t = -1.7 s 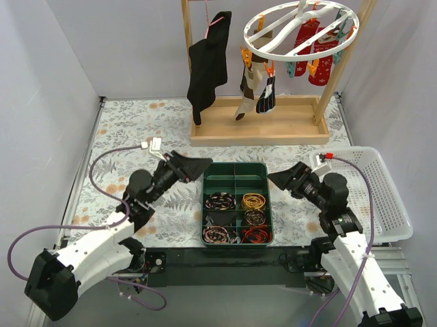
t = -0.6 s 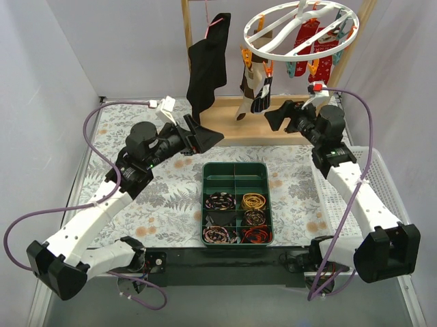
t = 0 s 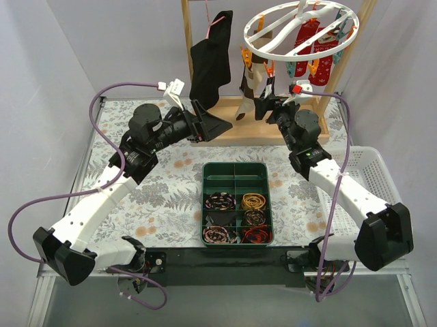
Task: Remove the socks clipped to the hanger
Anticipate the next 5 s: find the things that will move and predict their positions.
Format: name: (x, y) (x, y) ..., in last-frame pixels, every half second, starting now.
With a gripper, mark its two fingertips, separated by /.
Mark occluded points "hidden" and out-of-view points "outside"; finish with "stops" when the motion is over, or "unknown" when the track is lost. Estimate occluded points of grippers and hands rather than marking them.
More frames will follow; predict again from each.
black striped sock: (266, 95) (266, 95) (265, 97) (261, 100) (259, 102) (261, 105) (268, 113) (293, 123) hidden hidden (335, 191)
beige and brown sock: (247, 92) (247, 92) (247, 92) (247, 92) (247, 93) (248, 92) (250, 92) (250, 94) (252, 98) (253, 100) (251, 96)
beige and brown sock: (260, 58) (260, 58) (260, 58) (259, 58) (258, 58) (259, 57) (260, 56) (257, 60) (251, 64) (252, 65) (256, 63)
robot's left gripper: (217, 125)/(231, 123) (225, 113)/(241, 110) (243, 87)/(262, 81) (257, 81)/(279, 78) (258, 67)/(278, 64) (264, 67)/(278, 64) (273, 65)/(277, 64) (275, 67)/(278, 67) (272, 73)/(283, 72) (263, 82)/(281, 81) (253, 86)/(268, 87)
robot's right gripper: (256, 98)/(275, 96) (259, 97)/(269, 96) (261, 96)/(261, 96) (258, 96)/(258, 96) (258, 95)/(258, 95) (257, 96)/(257, 96) (260, 102)/(260, 102) (270, 108)/(270, 108) (314, 120)/(314, 120) (354, 157)/(354, 157) (349, 183)/(349, 183)

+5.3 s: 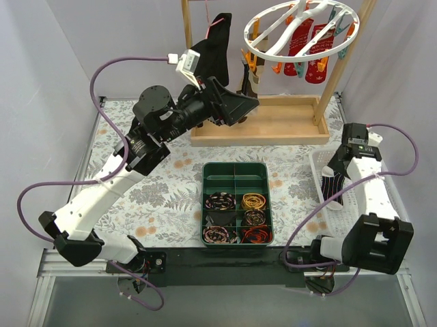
beige and brown sock: (251, 95) (252, 98) (252, 98) (249, 97) (248, 104) (248, 110) (248, 115) (250, 117) (250, 119) (253, 136) (290, 145)
black striped sock: (245, 78) (245, 80) (245, 80) (245, 80) (243, 80) (245, 82) (246, 86) (248, 89) (250, 90) (250, 90) (255, 97)
beige and brown sock: (255, 64) (248, 68) (247, 69) (247, 68) (246, 69) (246, 70) (245, 71) stops
robot's left gripper: (244, 97)/(258, 99) (226, 106)/(240, 108) (211, 116)/(223, 119) (206, 119)/(218, 122) (224, 114)/(238, 115) (239, 89)/(257, 90) (243, 79)/(264, 80) (247, 69)/(265, 69) (256, 68)/(270, 67) (265, 71)/(269, 70) (268, 76)/(273, 75)
robot's right gripper: (338, 170)/(355, 180) (272, 131)/(292, 130) (247, 109)/(266, 103) (252, 97)/(252, 97) (253, 99)/(253, 99) (250, 109)/(250, 109) (251, 112)/(251, 112) (251, 113)/(251, 113) (252, 114)/(252, 114) (257, 124)/(257, 124) (306, 131)/(306, 131)

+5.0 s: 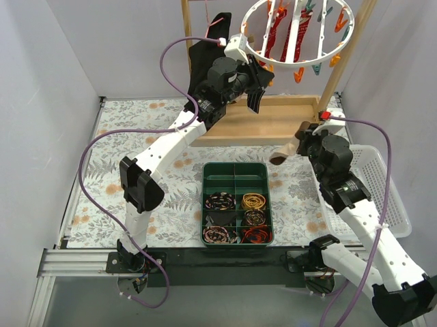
beige and brown sock: (290, 145) hidden (343, 173) stops
black striped sock: (255, 97) (256, 100) (253, 91) (254, 92) (254, 90) (255, 88) (253, 89) (251, 92) (260, 106) (263, 109) (263, 113)
beige and brown sock: (242, 72) (240, 80) (242, 77) (243, 75) (242, 76) (242, 77) (242, 76) (240, 78) (241, 78) (242, 86) (241, 89)
robot's left gripper: (268, 76)/(273, 75) (263, 88)/(277, 87) (252, 83)/(265, 82) (234, 86)/(246, 87) (221, 93)/(235, 94) (203, 93)/(218, 96) (197, 101)/(214, 104) (199, 104)/(215, 107) (229, 104)/(242, 103) (249, 88)/(264, 84) (259, 83)/(276, 80)
robot's right gripper: (302, 131)/(302, 131) (369, 142)/(369, 142) (358, 165)/(358, 165) (335, 162)/(352, 168) (282, 125)/(300, 124) (252, 111)/(269, 108) (246, 100)/(257, 98) (246, 100)/(246, 100) (256, 108)/(256, 108) (258, 119)/(258, 119) (258, 122)/(258, 122)

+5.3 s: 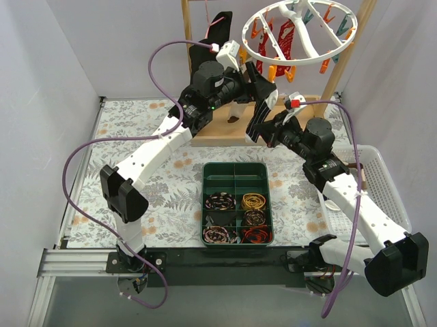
black striped sock: (262, 116) (262, 111) (262, 108) (262, 109) (261, 110) (260, 113) (261, 114) (264, 115) (256, 138) (251, 153) (249, 161)
robot's left gripper: (259, 89)/(275, 87) (239, 112)/(253, 115) (241, 135)/(254, 141) (247, 138)/(255, 141) (252, 138)/(254, 138) (253, 139)/(255, 139) (255, 141)/(257, 142) (257, 143)/(258, 143) (253, 151)/(254, 152) (251, 152)/(252, 153) (250, 165)/(251, 166)
robot's right gripper: (254, 125)/(254, 125) (252, 121)/(252, 121) (250, 121)/(250, 121) (250, 122)/(250, 122) (249, 111)/(263, 108) (256, 82)/(272, 80) (259, 78)/(273, 76) (265, 70)/(272, 70) (264, 76)/(272, 76) (259, 116)/(277, 110) (249, 174)/(257, 159)

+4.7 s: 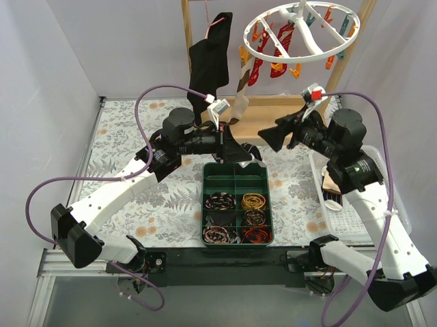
black striped sock: (251, 155) (248, 165) (249, 169) (259, 164) (314, 155) (339, 169) (335, 180) stops
beige and brown sock: (242, 92) (244, 92) (244, 92) (243, 92) (243, 92) (243, 92) (243, 92) (243, 92) (244, 92) (244, 93) (246, 102)
robot's left gripper: (251, 156)/(252, 157) (250, 167)/(251, 168) (248, 176)/(249, 176) (241, 170)/(248, 175) (225, 157)/(237, 161) (221, 159)/(232, 164) (220, 159)/(231, 164) (212, 154)/(223, 158) (210, 153)/(222, 157) (210, 153)/(222, 157) (223, 127)/(236, 127)
robot's right gripper: (258, 131)/(274, 120) (247, 178)/(252, 164) (238, 175)/(239, 169) (252, 159)/(252, 159) (331, 153)/(331, 153) (342, 172)/(353, 186) (302, 141)/(319, 149) (237, 125)/(257, 124) (231, 99)/(251, 102) (241, 101)/(241, 101) (247, 114)/(247, 114)

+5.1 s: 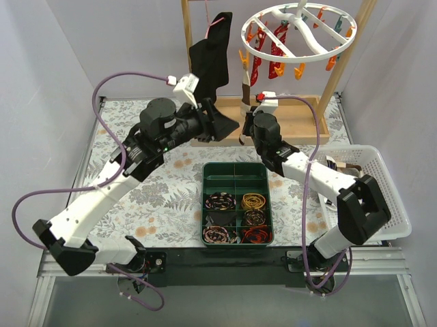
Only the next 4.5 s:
beige and brown sock: (246, 104) (253, 116) (258, 121) (261, 123) (263, 124) (269, 137) (311, 156) (352, 171) (345, 182) (343, 185)
white round clip hanger: (299, 34) (301, 34) (301, 34) (302, 33) (302, 33) (303, 33) (302, 35) (300, 38) (306, 41) (306, 42)
robot's left gripper: (225, 123)/(238, 123) (241, 87)/(258, 85) (250, 80)/(268, 78) (258, 77)/(273, 76) (263, 68)/(271, 68) (268, 68)/(272, 68) (277, 76)/(281, 76) (286, 78)/(290, 78) (290, 85)/(295, 85) (290, 84)/(294, 84)
robot's right gripper: (247, 116)/(247, 116) (254, 128)/(254, 128) (258, 132)/(258, 132) (260, 135)/(260, 135) (262, 137)/(262, 137) (269, 145)/(269, 145) (335, 150)/(335, 150) (357, 166)/(368, 177) (306, 142)/(329, 149) (254, 121)/(271, 118)

